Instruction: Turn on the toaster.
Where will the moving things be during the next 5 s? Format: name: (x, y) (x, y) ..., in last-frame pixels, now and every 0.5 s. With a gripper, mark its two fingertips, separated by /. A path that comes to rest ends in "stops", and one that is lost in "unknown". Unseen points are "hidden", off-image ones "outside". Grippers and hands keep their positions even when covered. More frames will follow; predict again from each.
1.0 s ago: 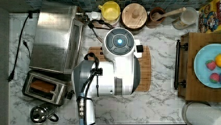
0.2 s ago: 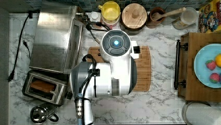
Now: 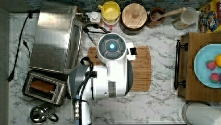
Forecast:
gripper: (110, 61)/(108, 59) (95, 68)/(92, 67) (80, 80)/(77, 79) (82, 94)/(79, 93) (74, 96)/(71, 95) (72, 97)/(69, 97) (71, 96)/(68, 95) (68, 97)/(65, 96) (70, 98)/(67, 97) (70, 97)/(68, 96) (72, 96)/(70, 95)

